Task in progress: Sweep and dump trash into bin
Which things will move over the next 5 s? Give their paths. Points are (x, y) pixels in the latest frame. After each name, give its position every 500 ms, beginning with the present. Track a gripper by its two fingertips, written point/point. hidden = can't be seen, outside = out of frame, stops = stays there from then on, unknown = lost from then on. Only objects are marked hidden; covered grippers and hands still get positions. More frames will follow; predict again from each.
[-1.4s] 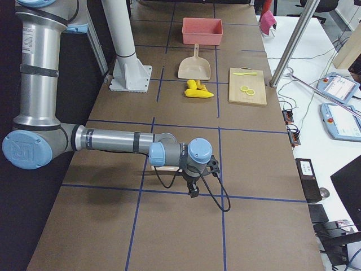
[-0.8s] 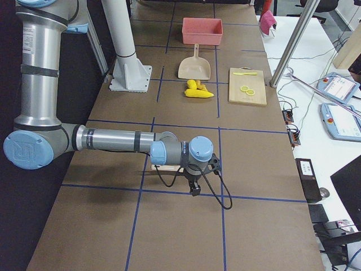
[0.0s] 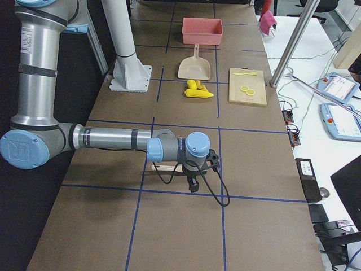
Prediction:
robot's left gripper: outside/(204, 2) outside/(206, 2) outside/(206, 2) outside/(206, 2) outside/(207, 2) outside/(211, 4) (222, 14)/(213, 18) (216, 32)/(205, 34) (203, 49)/(191, 49) stops
robot's right gripper: (186, 169)/(191, 187) (188, 157)/(190, 174) (178, 157)/(179, 174) (170, 160)/(171, 175) (168, 168)/(169, 173) (170, 167)/(170, 171) (170, 167)/(171, 171) (172, 165)/(172, 170) stops

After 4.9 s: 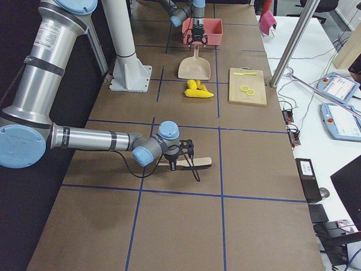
beige hand brush with black bristles: (187, 164) (187, 164) (187, 164) (187, 164) (187, 164) (188, 161) (190, 153) (192, 143) (193, 133) (190, 121) (187, 108)
robot's left gripper: (202, 50)/(190, 50) (201, 52)/(190, 52) (200, 54)/(190, 54) (198, 56)/(191, 56) (198, 55)/(194, 55) (200, 52)/(196, 52) (198, 51)/(194, 51) (195, 55)/(192, 55) stops
robot's right gripper: (173, 163)/(174, 168) (173, 164)/(174, 168) (173, 164)/(174, 168) (173, 164)/(174, 168) (173, 164)/(174, 168) (175, 160)/(175, 165) (175, 153)/(175, 157) (177, 142)/(177, 147) (179, 129)/(179, 133) (178, 116)/(177, 120) (172, 105)/(172, 108)

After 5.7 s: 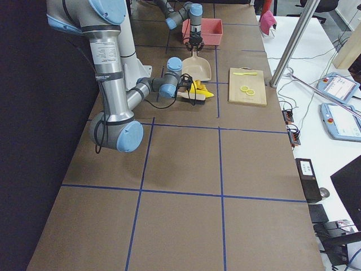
beige hand brush with black bristles: (188, 96) (189, 88) (189, 81) (187, 77) (185, 74) (184, 74) (184, 75) (185, 79) (188, 85) (191, 91) (193, 95)
yellow corn cob: (199, 93) (201, 87) (203, 81) (203, 76) (202, 73) (202, 73) (202, 73) (202, 73) (203, 72) stops
yellow lemon-like toy food: (192, 85) (191, 80) (190, 74) (190, 70) (191, 67) (191, 67) (191, 67) (191, 67) (191, 67) stops
tan ginger root: (201, 86) (207, 83) (210, 79) (210, 77) (210, 76) (210, 77) (210, 77) (210, 77) (210, 76) (211, 76) (211, 74)
robot's right gripper: (175, 93)/(175, 96) (176, 85)/(176, 88) (177, 79)/(177, 82) (175, 73)/(175, 76) (173, 71)/(173, 74) (172, 71)/(172, 74) (171, 73)/(171, 76) (173, 76)/(173, 79) (178, 86)/(178, 89) (181, 92)/(181, 95) (182, 96)/(182, 99)

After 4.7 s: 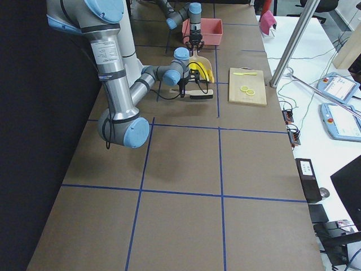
beige hand brush with black bristles: (193, 94) (193, 97) (193, 98) (193, 99) (194, 99) (196, 100) stops
beige dustpan: (196, 66) (197, 62) (198, 52) (202, 39) (207, 26) (214, 16) (216, 10) (214, 10) (210, 12) stops
yellow corn cob: (203, 72) (203, 68) (205, 57) (209, 43) (214, 29) (220, 18) (222, 12) (219, 12) (208, 16) stops
yellow lemon-like toy food: (192, 66) (192, 62) (194, 53) (198, 39) (204, 27) (209, 17) (211, 11) (209, 11) (201, 14) stops
tan ginger root: (211, 76) (211, 72) (214, 61) (218, 46) (223, 31) (229, 19) (231, 12) (226, 12) (212, 24) (207, 30) (206, 32)
robot's left gripper: (196, 55)/(192, 55) (196, 53)/(192, 53) (198, 44)/(194, 44) (201, 32)/(197, 32) (206, 20)/(202, 20) (210, 10)/(207, 10) (212, 4)/(208, 5) (210, 4)/(206, 4) (207, 4)/(204, 5) (208, 3)/(205, 4) (210, 2)/(206, 4)
robot's right gripper: (182, 94)/(182, 97) (182, 97)/(182, 100) (182, 99)/(182, 102) (182, 100)/(183, 103) (182, 100)/(183, 103) (185, 102)/(185, 105) stops

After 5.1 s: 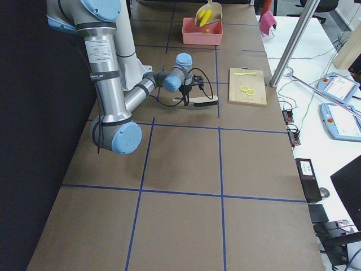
beige dustpan: (209, 12) (210, 11) (210, 10) (210, 9) (208, 7) (207, 6) (213, 7) (215, 13) (207, 31) (195, 51) (192, 62)
yellow corn cob: (206, 18) (207, 16) (207, 16) (207, 17) (205, 25) (203, 34) (202, 35) (202, 35) hidden (202, 35) (202, 35)
robot's left gripper: (210, 2)/(206, 3) (209, 1)/(205, 1) outside outside outside outside outside outside (204, 19)/(200, 20) (195, 40)/(190, 40) (191, 50)/(187, 50)

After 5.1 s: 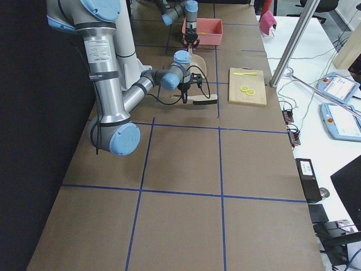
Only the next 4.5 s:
beige hand brush with black bristles: (196, 99) (196, 99) (196, 99) (196, 99) (197, 99) (197, 99) (198, 100) (197, 109) (195, 127) (188, 153)
robot's left gripper: (191, 53)/(187, 53) (193, 56)/(186, 57) (199, 50)/(188, 52) (205, 35)/(193, 37) (213, 14)/(203, 19) outside outside outside outside outside
robot's right gripper: (184, 100)/(185, 103) (184, 100)/(185, 103) (184, 99)/(185, 102) (184, 100)/(185, 103) (185, 100)/(185, 103) (185, 100)/(185, 103) (185, 100)/(186, 103) (187, 103)/(187, 106) (182, 129)/(182, 132) (172, 158)/(172, 162)

